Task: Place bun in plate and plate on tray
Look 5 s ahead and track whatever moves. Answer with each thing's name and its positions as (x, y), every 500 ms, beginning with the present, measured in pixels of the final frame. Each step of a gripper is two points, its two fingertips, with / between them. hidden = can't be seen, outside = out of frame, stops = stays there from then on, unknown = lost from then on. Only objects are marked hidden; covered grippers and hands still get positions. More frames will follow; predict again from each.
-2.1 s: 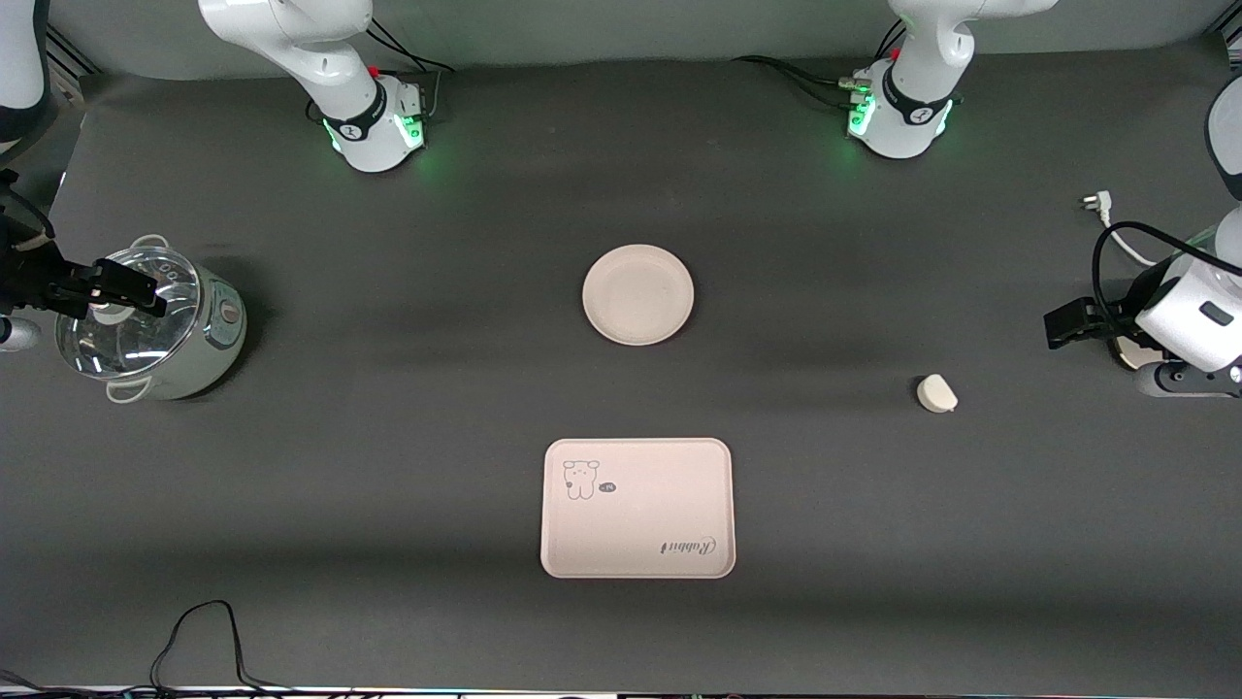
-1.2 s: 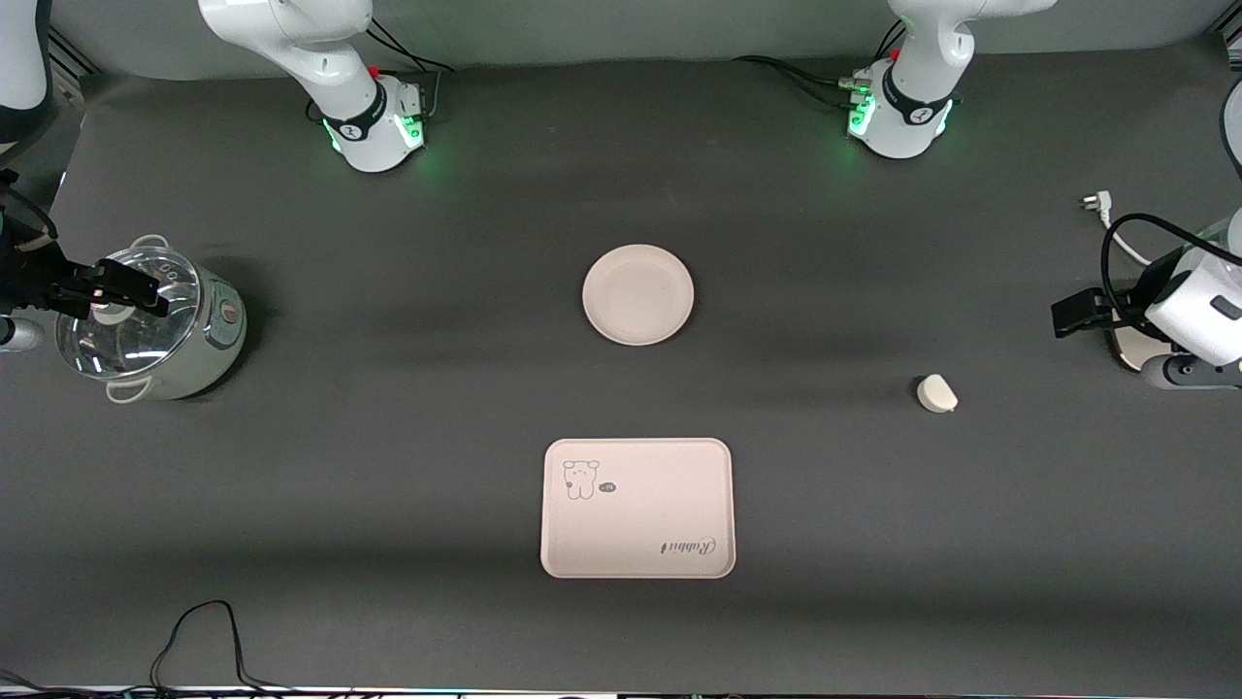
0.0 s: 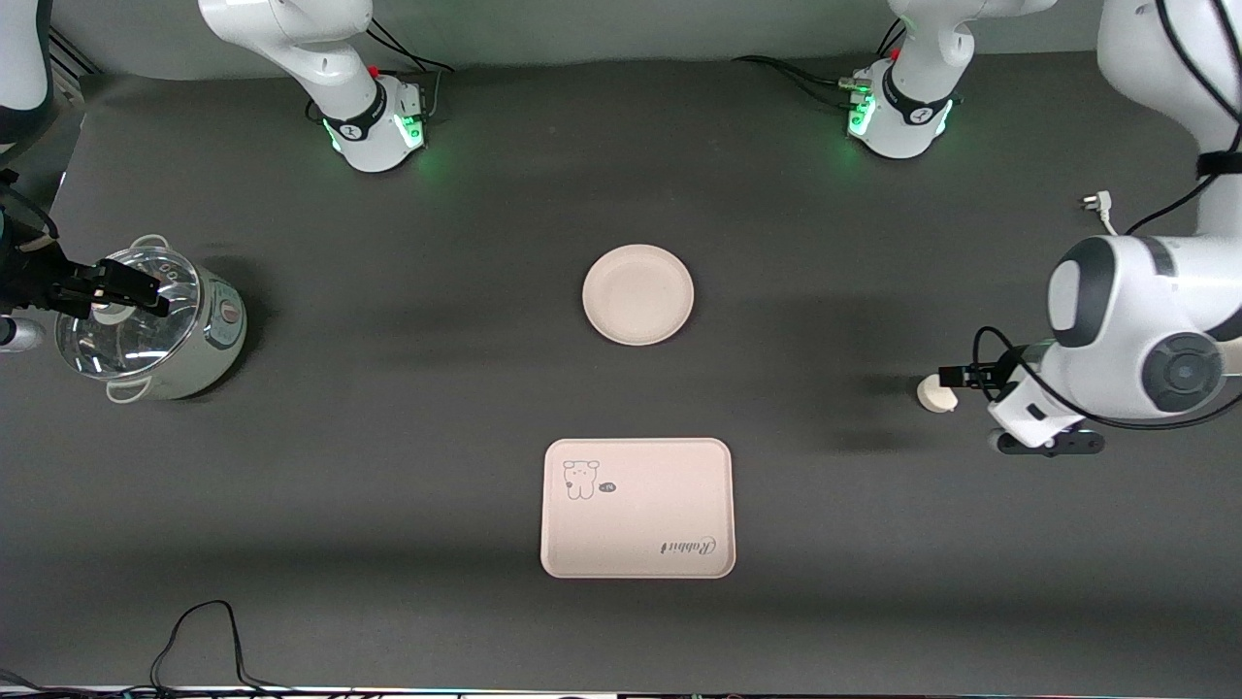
small white bun: (937, 394) (937, 394) (937, 394) (947, 394) (994, 371) (1080, 302) (1079, 276) hidden hidden hidden hidden
robot's left gripper: (946, 377)/(1006, 376) (916, 388)/(968, 383) (910, 394)/(956, 388) (927, 392)/(936, 391) (989, 375)/(999, 374) (1082, 291)/(1095, 290) (1005, 281)/(1020, 279) (772, 337)/(784, 334) (661, 328)/(672, 324) (632, 299)/(642, 296) (626, 294)/(645, 288)

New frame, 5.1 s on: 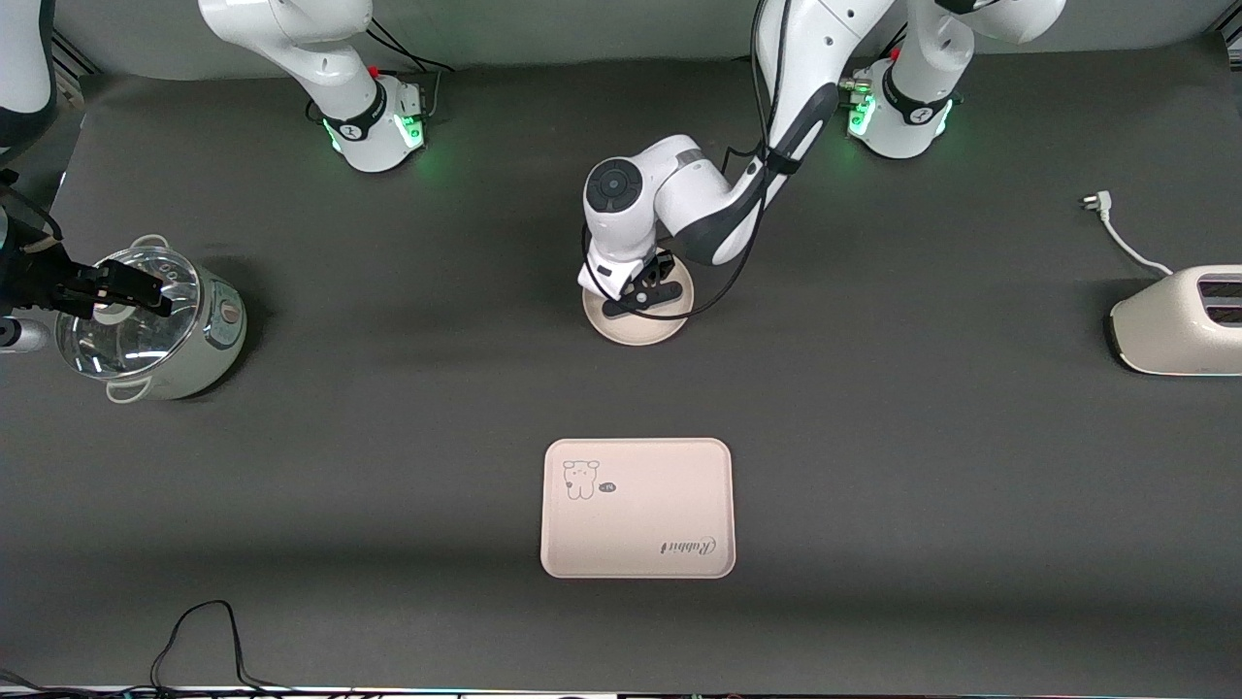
robot's left gripper: (623, 292)/(645, 286) (609, 298)/(657, 284) (706, 328)/(765, 312) (905, 329)/(978, 315) (1043, 330)/(1121, 317) (1056, 327)/(1137, 317) (1021, 353)/(1097, 346) stops
robot's right gripper: (94, 312)/(165, 309) (95, 312)/(167, 309) (111, 312)/(183, 308) (229, 274)/(299, 270) (413, 218)/(482, 216) (526, 189)/(592, 186) (534, 225)/(596, 221) (542, 272)/(594, 268) (558, 295)/(606, 290) (560, 305)/(605, 301) (576, 308)/(594, 306)

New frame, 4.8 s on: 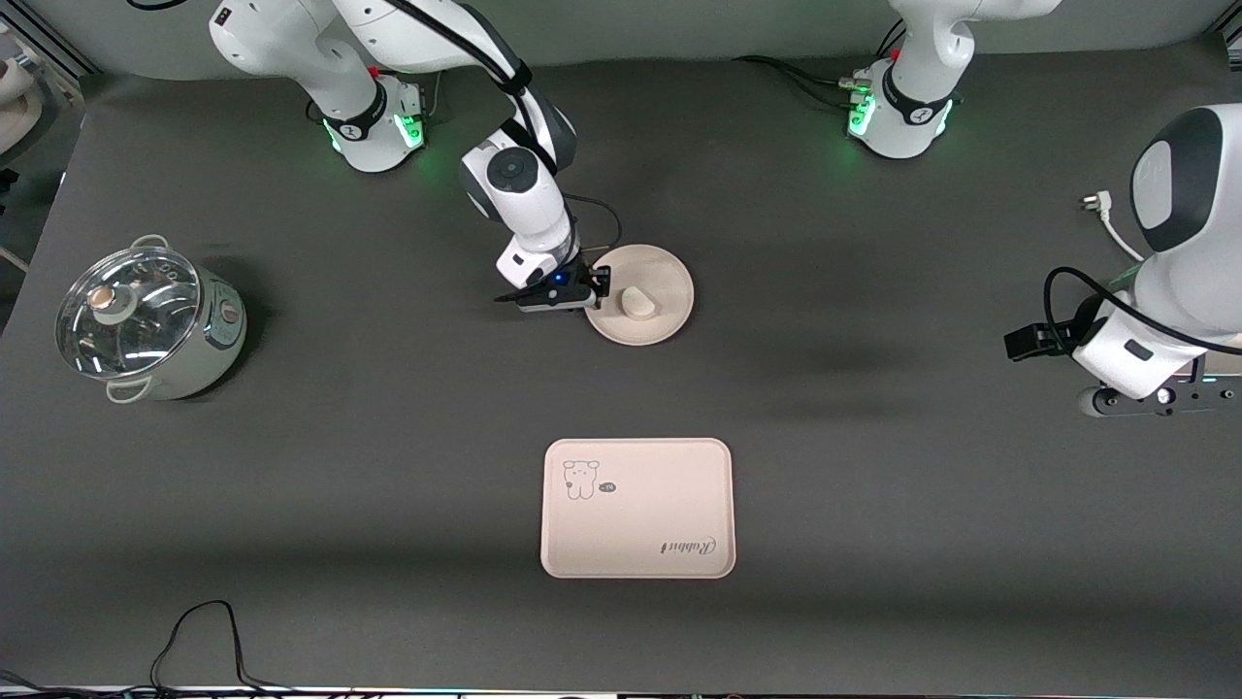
small white bun: (637, 303) (637, 315) (635, 312) (637, 341) (641, 409) (646, 477) (647, 506) stops
round cream plate: (639, 295) (640, 305) (639, 304) (641, 333) (645, 401) (650, 469) (652, 497) stops
robot's left gripper: (1017, 354)/(1092, 347) (1015, 354)/(1091, 347) (1015, 353)/(1091, 347) (1015, 353)/(1090, 347) (1015, 352)/(1090, 346) (1014, 352)/(1090, 346) (1023, 355)/(1100, 349) (1052, 298)/(1137, 291) (1037, 287)/(1120, 282) stops
robot's right gripper: (571, 307)/(599, 305) (586, 307)/(588, 307) (584, 310)/(586, 310) (580, 293)/(582, 293) (578, 378)/(580, 378) (585, 470)/(587, 471) (592, 483)/(595, 484) (593, 483)/(595, 483) (582, 482)/(607, 488) (531, 433)/(587, 447) (333, 353)/(396, 360)

